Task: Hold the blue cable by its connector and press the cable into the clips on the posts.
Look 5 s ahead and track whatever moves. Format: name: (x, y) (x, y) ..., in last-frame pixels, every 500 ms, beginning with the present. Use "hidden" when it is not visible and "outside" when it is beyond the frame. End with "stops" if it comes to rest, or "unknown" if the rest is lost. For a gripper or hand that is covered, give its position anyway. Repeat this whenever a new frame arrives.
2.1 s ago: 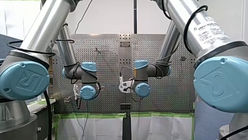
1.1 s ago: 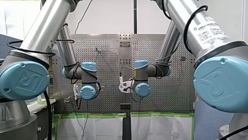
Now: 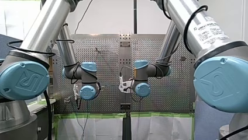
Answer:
blue cable with connector: (88, 105) (88, 105) (88, 105) (87, 106) (86, 109) (85, 111) (85, 111) (85, 110) (85, 106) (85, 101) (85, 96)
robot's left gripper: (98, 85) (98, 85) (98, 85) (98, 85) (95, 92) (95, 96) (95, 96) (95, 94) (93, 89) (94, 79) (93, 68)
robot's right gripper: (132, 83) (132, 83) (132, 83) (132, 83) (133, 91) (133, 93) (133, 93) (131, 92) (128, 80) (127, 71) (125, 66)

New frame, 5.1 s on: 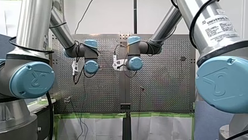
blue cable with connector: (84, 95) (82, 91) (80, 87) (80, 84) (79, 80) (78, 75) (79, 77) (80, 79) stops
robot's left gripper: (93, 66) (90, 61) (88, 60) (87, 56) (89, 50) (87, 44) (89, 50) (90, 49) stops
robot's right gripper: (125, 65) (123, 61) (122, 54) (120, 51) (120, 51) (121, 50) (121, 52) (118, 48) (118, 49) (119, 50) (120, 50)

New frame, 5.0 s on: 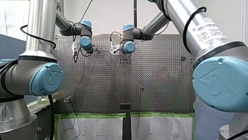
blue cable with connector: (81, 79) (81, 79) (81, 79) (81, 79) (82, 79) (83, 79) (84, 79) (85, 79) stops
robot's left gripper: (91, 50) (91, 51) (90, 50) (88, 49) (88, 52) (92, 48) (95, 49) (97, 47) (97, 47) (103, 45) (103, 51)

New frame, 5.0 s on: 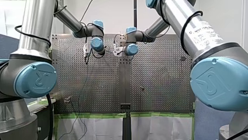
robot's left gripper: (103, 51) (103, 50) (102, 48) (101, 47) (101, 47) (102, 47) (103, 47) (104, 47) (108, 57) (110, 65) (112, 70)
robot's right gripper: (123, 53) (123, 53) (123, 53) (123, 53) (124, 53) (124, 53) (124, 54) (125, 54) (128, 60) (130, 69) (134, 75)

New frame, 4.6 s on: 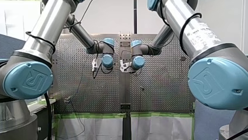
blue cable with connector: (83, 80) (85, 80) (88, 84) (84, 83) (81, 82) (87, 83) (89, 84) (87, 83) (89, 84) stops
robot's left gripper: (110, 66) (113, 72) (116, 79) (120, 79) (125, 85) (131, 84) (134, 88) (136, 87) (136, 93) (139, 90) (139, 90)
robot's right gripper: (131, 71) (135, 77) (137, 83) (142, 89) (147, 89) (151, 89) (154, 90) (159, 92) (160, 89) (163, 89) (164, 89)

